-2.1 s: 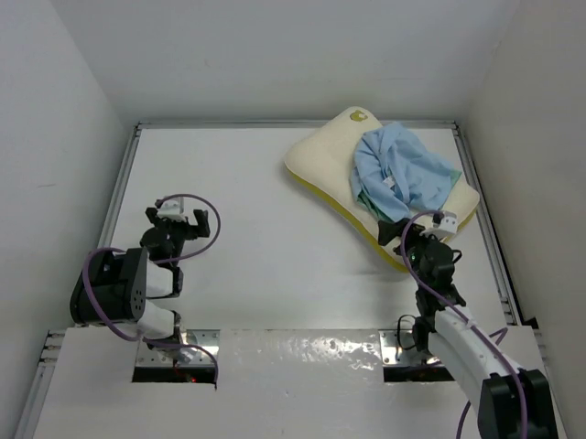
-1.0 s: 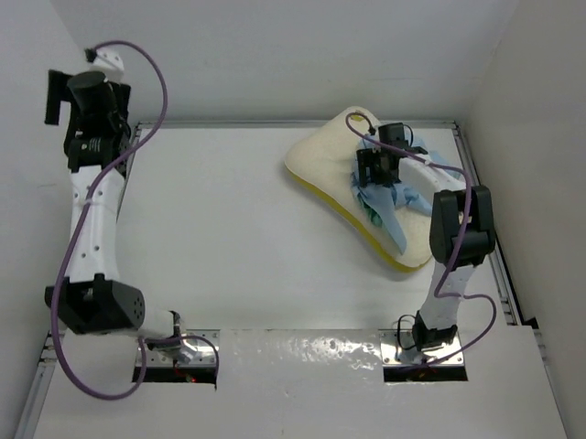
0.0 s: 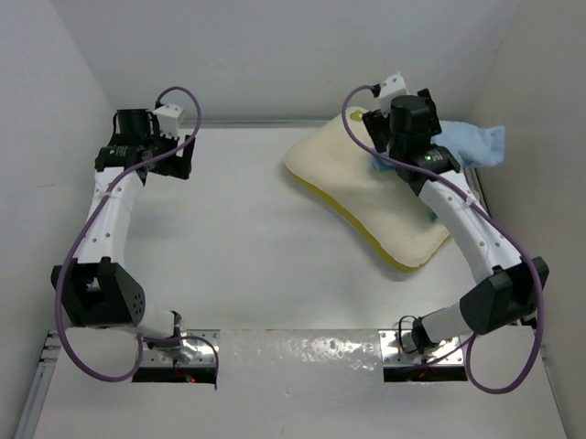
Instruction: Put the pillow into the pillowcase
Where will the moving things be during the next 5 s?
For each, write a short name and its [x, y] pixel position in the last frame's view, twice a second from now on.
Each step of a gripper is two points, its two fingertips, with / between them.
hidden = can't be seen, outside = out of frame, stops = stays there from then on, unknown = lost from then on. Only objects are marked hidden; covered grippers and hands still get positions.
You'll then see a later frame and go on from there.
cream pillow with yellow edge: [381, 187] [341, 202] [295, 219] [239, 234] [206, 234] [172, 234] stops
light blue pillowcase: [444, 155] [406, 166] [355, 176] [312, 182] [327, 174] [341, 165] [356, 229] [352, 227] [340, 178] [331, 71] [346, 164]
robot's left gripper: [161, 161]/[191, 169] [160, 163]/[190, 170] [153, 169]/[183, 176] [151, 188]/[185, 198] [169, 219]/[174, 220] [103, 202]/[138, 206] [220, 162]/[228, 169] [300, 235]/[311, 257] [304, 222]/[304, 223] [264, 39]/[266, 41] [262, 212]/[271, 233]
robot's right gripper: [387, 131]/[424, 117] [319, 190]/[343, 170] [284, 211]/[285, 209] [263, 196]/[274, 183] [272, 192]/[273, 192] [366, 134]/[371, 132] [375, 192]/[387, 191] [360, 253]/[384, 260] [362, 219]/[363, 219] [412, 68]/[413, 68] [384, 217]/[417, 221]

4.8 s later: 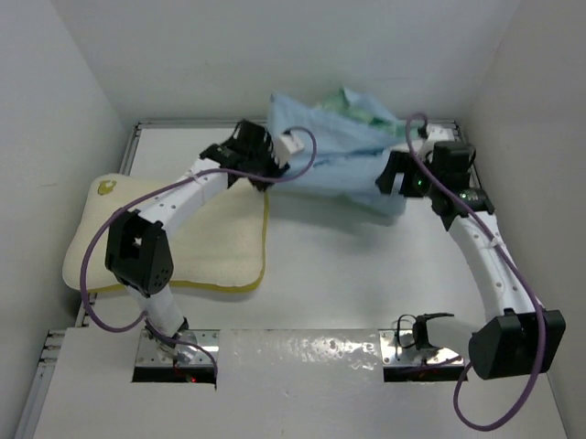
light blue pillowcase: [340, 153] [360, 190] [360, 190] [358, 226] [353, 235] [355, 228] [360, 206] [363, 199] [363, 199] [361, 195] [357, 190]
robot's left gripper: [268, 172]/[275, 182] [272, 182]/[285, 202] [277, 195]/[287, 206] [298, 173]/[304, 179] [300, 137]/[317, 151] [290, 237]/[295, 242] [265, 148]/[285, 163] [309, 180]/[317, 190] [289, 216]/[307, 229] [291, 212]/[292, 213] [284, 162]/[302, 183]
robot's right gripper: [379, 180]/[407, 182] [390, 207]/[398, 208] [371, 230]/[376, 231] [304, 276]/[317, 268] [348, 225]/[376, 222] [382, 229]/[382, 229] [449, 146]/[459, 149] [392, 194]/[396, 193] [351, 208]/[369, 201] [369, 192]/[369, 192] [387, 157]/[388, 157]

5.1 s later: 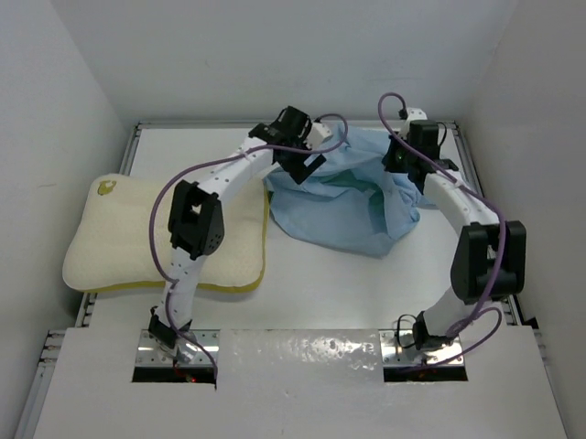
cream pillow with yellow edge: [169, 234] [169, 234] [168, 238] [193, 229] [237, 236] [257, 226] [260, 215] [257, 217] [257, 217] [257, 216] [254, 206]
light blue pillowcase: [357, 189] [357, 189] [357, 190] [360, 188] [376, 184] [383, 180] [383, 178] [379, 180] [377, 179] [377, 179] [378, 174]
robot's left gripper: [285, 157]/[304, 179] [192, 149]/[210, 173] [221, 199]/[227, 221] [224, 197]/[225, 200] [299, 219]/[300, 222] [302, 175]/[305, 176] [284, 157]/[287, 157] [270, 152]/[291, 154] [289, 155]/[296, 168] [290, 220]/[298, 247] [292, 216]/[293, 219]
robot's right gripper: [385, 160]/[385, 160] [366, 160]/[367, 160] [366, 165]/[367, 165] [366, 163]/[367, 163] [352, 159]/[353, 159] [350, 190]/[350, 190] [355, 192]/[355, 191] [326, 209]/[351, 201] [376, 213]/[381, 214] [360, 228]/[376, 242] [359, 232]/[359, 233]

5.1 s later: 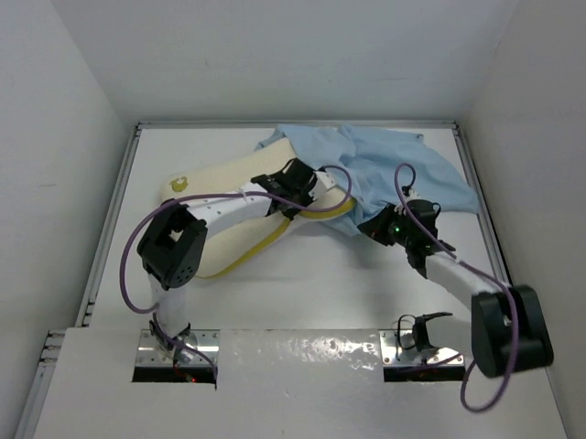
cream pillow with yellow edge: [254, 205] [285, 178] [286, 177] [285, 177] [284, 174] [291, 185] [291, 185] [292, 192] [293, 201] stops
light blue pillowcase: [378, 174] [413, 187] [414, 187] [413, 185] [407, 187] [407, 196] [406, 197] [364, 164] [316, 131] [304, 133] [304, 132]
robot's left gripper: [292, 206]/[293, 208] [309, 201]/[312, 205] [311, 203]/[315, 208] [306, 201]/[308, 203] [304, 197]/[306, 199] [307, 195]/[320, 215] [211, 139]/[237, 147] [213, 188]/[234, 199] [270, 221]/[277, 248] [208, 160]/[231, 169] [204, 160]/[228, 166]
robot's right gripper: [358, 227]/[358, 228] [342, 251]/[363, 251] [360, 217]/[375, 218] [353, 208]/[354, 208] [324, 204]/[325, 204] [323, 221]/[349, 223] [348, 175]/[353, 176] [324, 168]/[326, 169] [265, 190]/[271, 190] [270, 166]/[300, 162] [240, 202]/[269, 196]

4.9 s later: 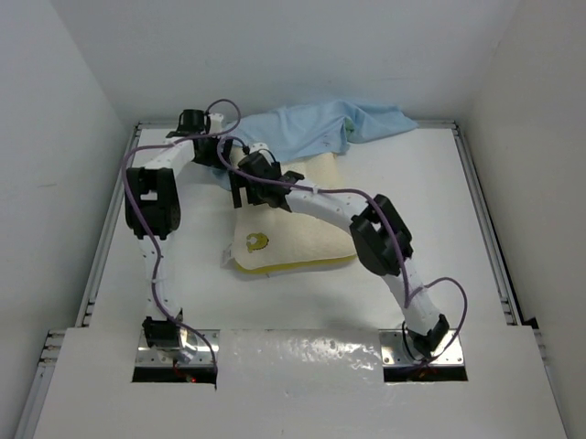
cream pillow with yellow edge: [294, 204] [285, 197] [284, 179] [279, 161] [286, 181] [287, 187] [285, 185] [274, 194] [280, 209] [294, 209] [296, 209]
light blue pillowcase: [304, 133] [307, 132] [272, 124] [256, 127] [245, 143] [239, 146] [235, 143] [241, 145] [258, 155] [273, 155] [279, 155]
robot's left gripper: [203, 161]/[228, 167] [223, 171]/[224, 172] [230, 180]/[231, 181] [229, 189]/[230, 190] [206, 217]/[212, 228] [255, 134]/[268, 149] [262, 138]/[265, 140] [278, 142]/[279, 143] [302, 179]/[302, 180] [299, 193]/[305, 209] [201, 183]/[215, 189]
robot's right gripper: [239, 198]/[268, 191] [251, 194]/[252, 193] [254, 156]/[255, 156] [244, 134]/[245, 135] [239, 181]/[267, 178] [300, 130]/[324, 128] [301, 164]/[319, 164] [299, 175]/[301, 175] [312, 171]/[314, 172] [331, 171]/[358, 182] [269, 172]/[299, 159]

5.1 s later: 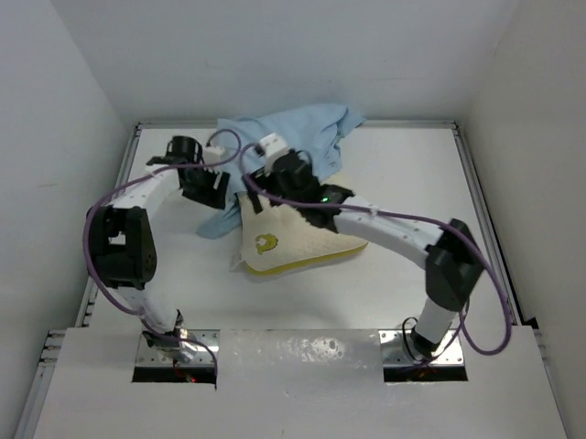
cream pillow with yellow edge: [296, 209] [293, 204] [280, 173] [274, 177] [287, 184] [287, 184] [284, 185] [274, 191] [272, 192] [266, 187] [266, 187]
light blue pillowcase: [279, 155] [280, 155] [278, 140] [271, 143] [270, 146] [270, 146] [269, 148] [267, 152] [274, 157] stops
robot's left gripper: [206, 200]/[223, 206] [223, 219]/[224, 220] [230, 211]/[231, 211] [211, 215]/[215, 219] [211, 137]/[222, 147] [305, 146]/[318, 163] [301, 147]/[302, 149] [318, 150]/[319, 151] [318, 181]/[318, 183] [226, 154]/[244, 173] [159, 200]/[182, 208]
robot's right gripper: [252, 192]/[281, 175] [257, 223]/[259, 222] [242, 141]/[244, 141] [228, 158]/[257, 153] [243, 155]/[264, 144] [335, 185]/[362, 188] [324, 182]/[332, 184] [307, 175]/[308, 175] [317, 172]/[318, 172] [297, 199]/[322, 184] [331, 237]/[354, 226]

